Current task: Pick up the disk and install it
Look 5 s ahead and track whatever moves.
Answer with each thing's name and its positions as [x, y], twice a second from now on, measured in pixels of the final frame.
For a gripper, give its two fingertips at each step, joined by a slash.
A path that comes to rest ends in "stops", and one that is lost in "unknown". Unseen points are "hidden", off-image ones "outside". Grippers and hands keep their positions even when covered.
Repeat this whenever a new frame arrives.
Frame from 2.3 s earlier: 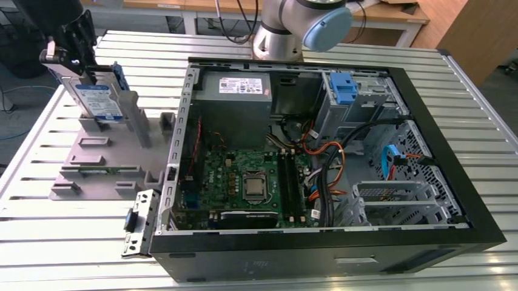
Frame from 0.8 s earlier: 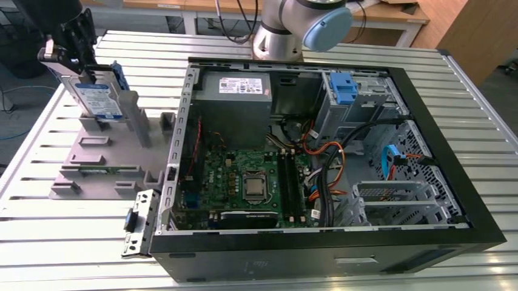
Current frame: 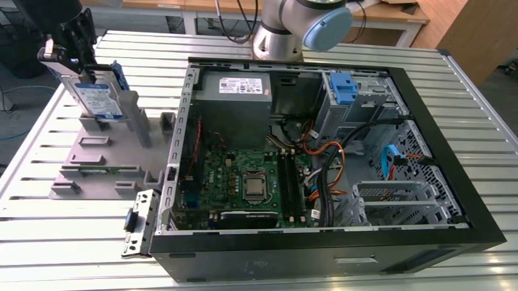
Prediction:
hard disk in blue caddy: [99, 95] [99, 95] [97, 92] [95, 88] [94, 84] [93, 83] [93, 83] [93, 83] [90, 77] [85, 69] [81, 60]
gripper: [90, 73]/[85, 83] [90, 73]/[85, 83] [88, 70]/[83, 80] [85, 64]/[80, 73] [83, 60]/[78, 70] [83, 60]/[78, 70] [83, 60]/[78, 69] [82, 59]/[77, 69] [79, 53]/[74, 63] [74, 43]/[69, 53] [69, 32]/[63, 42]

